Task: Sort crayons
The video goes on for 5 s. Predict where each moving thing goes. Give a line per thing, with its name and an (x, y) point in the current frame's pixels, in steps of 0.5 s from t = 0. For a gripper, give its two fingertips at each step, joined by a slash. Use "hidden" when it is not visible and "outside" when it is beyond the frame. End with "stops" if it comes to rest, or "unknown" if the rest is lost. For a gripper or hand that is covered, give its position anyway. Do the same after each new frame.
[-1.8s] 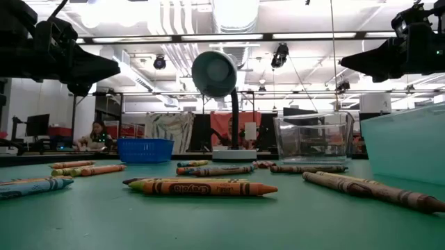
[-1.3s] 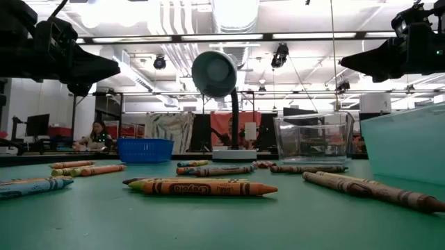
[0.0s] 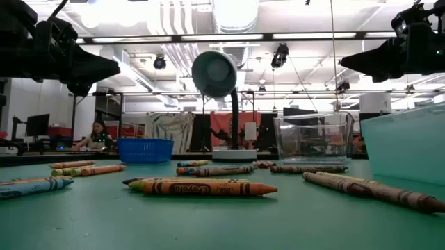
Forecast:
robot's left gripper: (119, 71)/(117, 67) (118, 47)/(116, 39) (133, 45)/(131, 38) (153, 42)/(153, 36) (172, 32)/(171, 26) (169, 41)/(169, 34) (170, 15)/(168, 7) outside outside outside outside
robot's right gripper: (340, 74)/(339, 75) (340, 71)/(340, 75) (345, 54)/(344, 58) (331, 54)/(330, 58) (316, 56)/(316, 60) (291, 60)/(291, 64) (248, 67)/(247, 69) (229, 106)/(229, 107) (223, 126)/(223, 126) (204, 116)/(203, 116) (204, 116)/(203, 114)

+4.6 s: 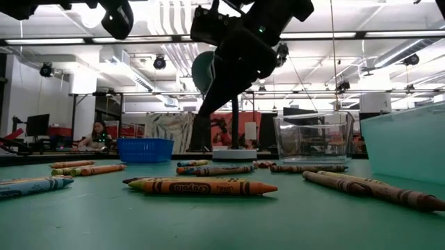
brown crayon: (221, 171) (221, 171) (221, 171) (221, 171) (221, 171) (221, 171) (221, 171) (223, 171) (231, 172) (242, 173) (245, 174)
robot's right gripper: (202, 115)/(202, 115) (204, 116)/(203, 114) (205, 118)/(203, 116) (200, 118)/(198, 116) (183, 129)/(183, 126) (212, 143)/(209, 140) (217, 149)/(213, 146) (214, 161)/(210, 157) (215, 166)/(212, 162) (216, 166)/(213, 163) (226, 156)/(223, 154)

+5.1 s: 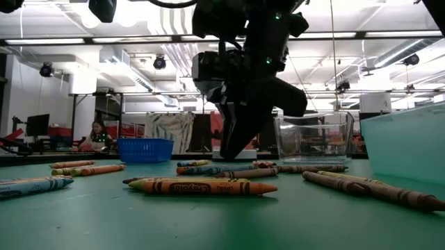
blue crayon: (230, 169) (230, 169) (232, 169) (232, 164) (240, 132) (314, 87) (422, 87) hidden hidden hidden hidden
robot's right gripper: (229, 158)/(225, 156) (237, 167)/(234, 165) (237, 181)/(233, 178) (236, 180)/(236, 180) (233, 128)/(233, 128) (316, 78)/(316, 78) outside outside (440, 144)/(440, 144) (442, 144)/(440, 144) outside/(442, 143)

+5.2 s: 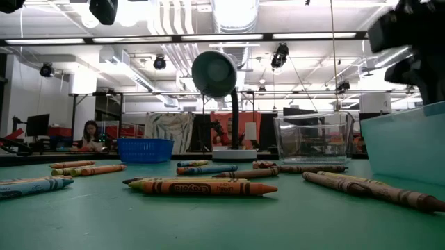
yellow crayon: (94, 170) (94, 170) (94, 170) (94, 170) (94, 170) (94, 170) (94, 170) (94, 170) (94, 170) (101, 170) (113, 170)
orange crayon: (103, 170) (103, 170) (103, 170) (103, 170) (103, 170) (103, 170) (103, 170) (103, 170) (103, 170) (112, 170) (127, 170)
robot's left gripper: outside outside (121, 60)/(121, 60) (92, 105)/(92, 105) (83, 122)/(87, 122) (80, 136)/(85, 137) (80, 150)/(86, 150) (83, 149)/(92, 151) (81, 160)/(91, 161) (83, 168)/(93, 169) (85, 167)/(92, 168)
robot's right gripper: outside/(439, 127) (334, 15)/(332, 19) (316, 14)/(315, 16) (313, 19)/(312, 20) (313, 34)/(312, 34) (305, 25)/(305, 26) (300, 21)/(300, 22) (297, 19)/(297, 21) stops

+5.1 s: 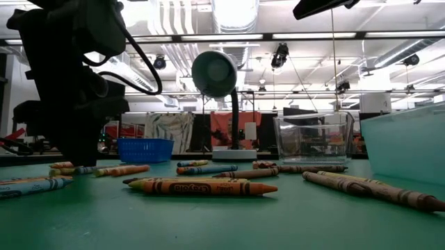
green crayon: (74, 171) (63, 171) (62, 166) (67, 133) hidden hidden hidden hidden hidden hidden hidden
yellow crayon: (115, 170) (108, 170) stops
orange crayon: (130, 170) (145, 171) (158, 171) stops
robot's left gripper: (86, 167)/(91, 168) (89, 167)/(91, 167) (90, 167)/(90, 167) (98, 137)/(98, 137) (39, 46)/(39, 46) outside outside outside outside outside outside

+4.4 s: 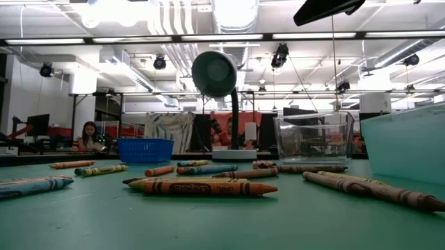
robot's left gripper: outside outside outside (65, 42)/(65, 40) (140, 46)/(140, 44) (160, 98)/(163, 96) (158, 118)/(167, 113) (157, 139)/(170, 135) (159, 156)/(173, 153) (161, 158)/(175, 157) (161, 165)/(172, 165)
robot's right gripper: (296, 23)/(296, 24) (296, 23)/(296, 24) (294, 20)/(294, 22) (285, 9)/(286, 11) (274, 13)/(274, 17) (275, 10)/(276, 14) (277, 13)/(278, 16) stops

